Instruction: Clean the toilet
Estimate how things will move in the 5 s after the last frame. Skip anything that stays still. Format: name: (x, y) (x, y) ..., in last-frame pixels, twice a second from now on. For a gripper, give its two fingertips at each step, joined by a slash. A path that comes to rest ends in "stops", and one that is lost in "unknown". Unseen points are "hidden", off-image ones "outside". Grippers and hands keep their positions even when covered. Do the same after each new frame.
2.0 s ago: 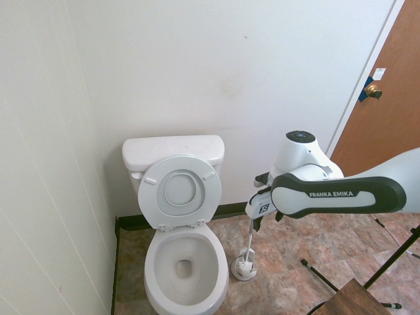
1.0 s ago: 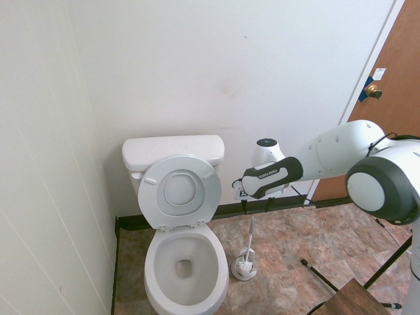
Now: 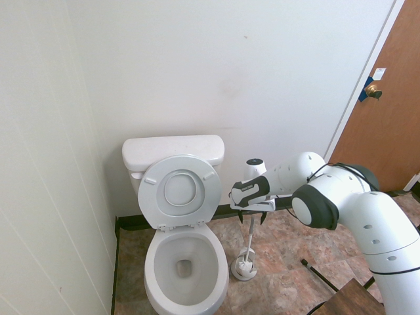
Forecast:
white toilet brush: (248, 248) (248, 248) (248, 248) (248, 248) (249, 248) (251, 248) (253, 246) (264, 235) (270, 224) (247, 224) (213, 229)
robot gripper: (242, 224)/(261, 224) (243, 224)/(260, 225) (244, 224)/(258, 225) (244, 224)/(256, 225) (248, 225)/(257, 226) (251, 227)/(258, 227) (256, 227)/(260, 226) (267, 212)/(271, 212) (273, 199)/(278, 199) (251, 199)/(256, 198) (217, 206)/(223, 205)

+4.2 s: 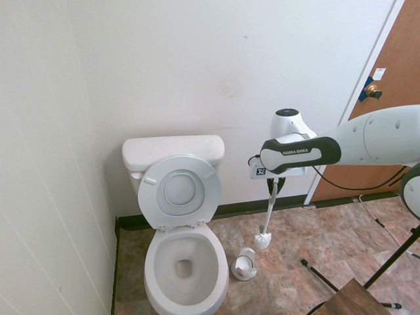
white toilet brush: (267, 220) (233, 226) (199, 231) (188, 238) (184, 243) (176, 248) (173, 256) (188, 270) (197, 257) (191, 243) (183, 241)
robot gripper: (271, 195)/(276, 194) (237, 202)/(243, 201) (204, 208)/(209, 208) (190, 218)/(195, 217) (183, 226)/(188, 225) (174, 233)/(178, 233) (167, 244)/(172, 243) (182, 253)/(187, 252) (195, 240)/(199, 240) (190, 227)/(195, 227) (178, 226)/(183, 226)

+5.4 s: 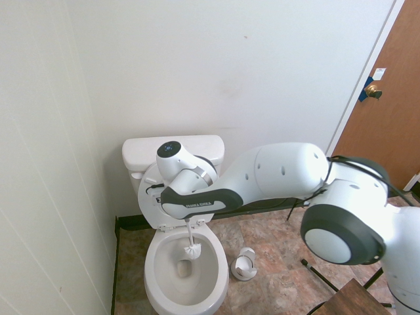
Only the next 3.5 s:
white toilet brush: (190, 236) (217, 223) (245, 209) (256, 210) (257, 221) (255, 238) (251, 245) (248, 247)
robot gripper: (184, 219)/(189, 218) (214, 202)/(220, 201) (244, 185)/(250, 184) (257, 185)/(263, 184) (259, 198)/(264, 196) (256, 216)/(262, 215) (252, 224)/(258, 223) (250, 226)/(255, 226)

